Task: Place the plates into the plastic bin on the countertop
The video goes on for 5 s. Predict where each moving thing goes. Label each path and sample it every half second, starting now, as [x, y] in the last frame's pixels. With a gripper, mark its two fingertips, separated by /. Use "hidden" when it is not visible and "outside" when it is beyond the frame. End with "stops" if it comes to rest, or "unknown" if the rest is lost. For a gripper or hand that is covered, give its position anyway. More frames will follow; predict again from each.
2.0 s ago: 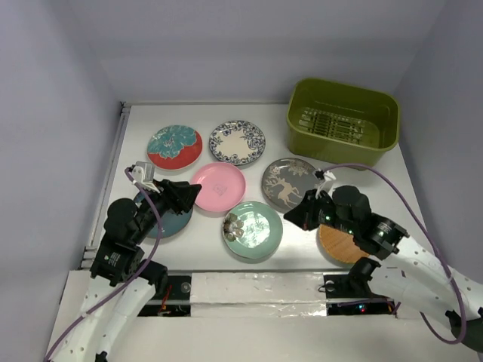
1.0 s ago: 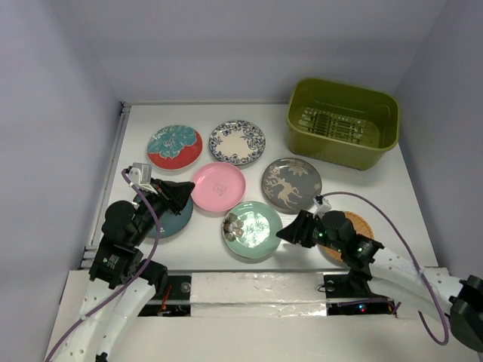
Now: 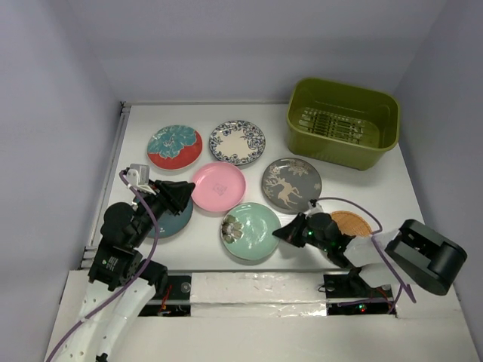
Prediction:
mint green flower plate: [251, 232] [278, 200] [323, 120] [344, 110] [338, 127] [338, 132] stops
dark teal plate: [162, 210] [162, 210] [162, 210] [162, 210] [162, 210] [162, 210] [162, 210] [162, 210] [163, 210] [191, 198] [295, 134]
robot's left gripper: [188, 181]/[194, 182] [185, 181]/[194, 182] [183, 182]/[193, 184] [183, 184]/[194, 186] [183, 184]/[194, 186] [182, 184]/[193, 186] [180, 185]/[182, 185] [178, 185]/[181, 185] [178, 185]/[181, 186] [176, 185]/[181, 186] [174, 186]/[181, 187]
robot's right gripper: [274, 233]/[274, 233] [295, 211]/[295, 211] [355, 118]/[355, 118] [364, 116]/[364, 116] [356, 130]/[359, 133] [362, 112]/[373, 123] [232, 180]/[232, 180] [188, 221]/[199, 223] [182, 215]/[183, 216] [195, 211]/[196, 211] [300, 135]/[300, 135]

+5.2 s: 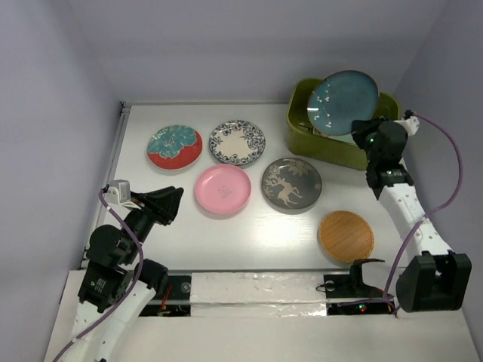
dark teal plate: [343, 103] [341, 118] [341, 128] [349, 134] stops
pink plate: [223, 189] [223, 189] [223, 189] [223, 189] [223, 189] [223, 189] [225, 195] [312, 108] [332, 113] [339, 125] [342, 132]
robot's left gripper: [174, 186]/[181, 187] [174, 186]/[182, 187] [174, 186]/[182, 187] [174, 186]/[182, 187] [175, 186]/[183, 187] [176, 185]/[184, 186] [176, 185]/[184, 186] [172, 185]/[180, 185] [179, 183]/[183, 182] [200, 183]/[204, 183] [231, 197]/[243, 196]
robot's right gripper: [353, 121]/[354, 122] [354, 131]/[354, 132] [353, 131]/[358, 137] [374, 104]/[389, 120] [287, 172]/[287, 172] [244, 198]/[252, 200] [251, 198]/[251, 198] [333, 127]/[333, 127] [359, 125]/[359, 125] [360, 132]/[363, 135] [367, 112]/[378, 125]

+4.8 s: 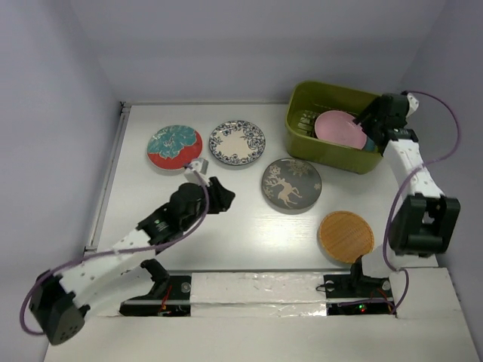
grey reindeer plate: [291, 184] [291, 184] [291, 184] [280, 190] [268, 198] [264, 197] [269, 183] [294, 137] [344, 115] [339, 125] [342, 131]
robot's left gripper: [224, 193]/[232, 193] [248, 192]/[260, 190] [262, 190]/[271, 187] [269, 186]/[271, 185] [247, 195]/[248, 194] [237, 193]/[238, 192] [236, 191]/[237, 190] [242, 194]/[248, 194] [265, 205]/[279, 207] [297, 216]/[314, 221] [315, 218]/[331, 225]
robot's right gripper: [360, 120]/[375, 133] [329, 146]/[329, 146] [309, 171]/[310, 171] [306, 175]/[307, 175] [295, 187]/[305, 189] [285, 198]/[298, 202] [286, 192]/[286, 192] [318, 141]/[318, 142] [361, 121]/[362, 121] [355, 130]/[356, 130] [353, 122]/[367, 139]

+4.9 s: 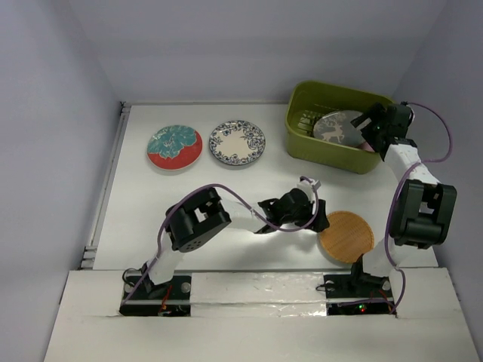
orange wicker plate: [346, 237] [346, 237] [335, 240] [284, 207] [271, 193] [281, 153] [341, 98] [345, 126] [348, 136] stops
robot's left gripper: [312, 218]/[329, 225] [323, 222]/[333, 226] [322, 224]/[324, 225] [258, 192]/[259, 191] [246, 180]/[247, 180] [225, 172]/[236, 168] [210, 172]/[224, 166] [212, 167]/[226, 159] [216, 163]/[227, 156] [218, 159]/[223, 155] [216, 164]/[218, 163]
robot's right gripper: [353, 121]/[366, 138] [364, 108]/[377, 124] [350, 135]/[350, 135] [304, 175]/[318, 179] [286, 192]/[294, 192] [296, 165]/[296, 165] [360, 106]/[360, 106] [353, 126]/[358, 132] [358, 121]/[372, 138] [337, 145]/[346, 153] [289, 175]/[301, 181]

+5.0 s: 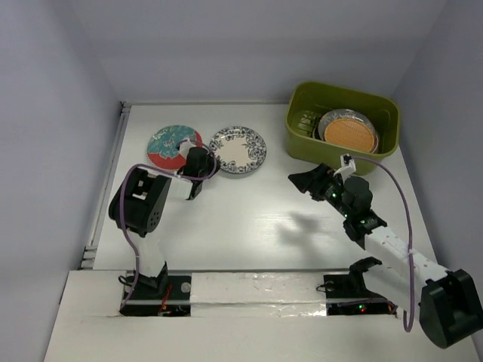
white plate with blue floral rim: [238, 150] [242, 178] [250, 181] [266, 162] [313, 116] [330, 120] [341, 125] stops
red plate with teal flower: [174, 147] [174, 147] [174, 147] [174, 147] [174, 147] [174, 147] [174, 147] [174, 147] [178, 145] [193, 161] [212, 175]
robot's left gripper: [217, 162]/[219, 161] [217, 180]/[218, 179] [221, 182]/[223, 181] [216, 177]/[224, 172] [181, 174]/[192, 163] [164, 182]/[175, 166] [163, 179]/[172, 161] [166, 173]/[173, 158] [169, 162]/[170, 159] [176, 175]/[177, 173] [191, 188]/[192, 187]
robot's right gripper: [290, 174]/[301, 180] [271, 185]/[283, 193] [267, 190]/[274, 196] [281, 176]/[281, 177] [355, 109]/[356, 110] [358, 129]/[359, 130] [353, 122]/[365, 139] [363, 119]/[376, 138] [368, 134]/[374, 141] [278, 167]/[289, 172] [247, 179]/[261, 187]

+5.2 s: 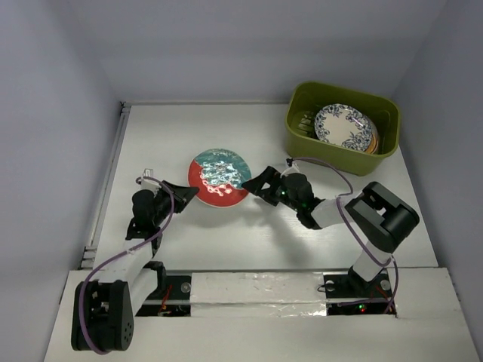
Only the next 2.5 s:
red plate with teal flower: [220, 178] [240, 172] [296, 137] [348, 110] [347, 125] [346, 129]
robot's left gripper: [196, 188]/[197, 187] [203, 187]/[204, 185] [196, 180]/[206, 177] [196, 188]/[210, 185] [193, 185]/[210, 185] [184, 172]/[204, 174]
robot's right gripper: [243, 183]/[256, 191] [249, 174]/[249, 175] [315, 137]/[316, 138] [364, 119]/[365, 120] [359, 120]/[368, 137] [374, 119]/[388, 140]

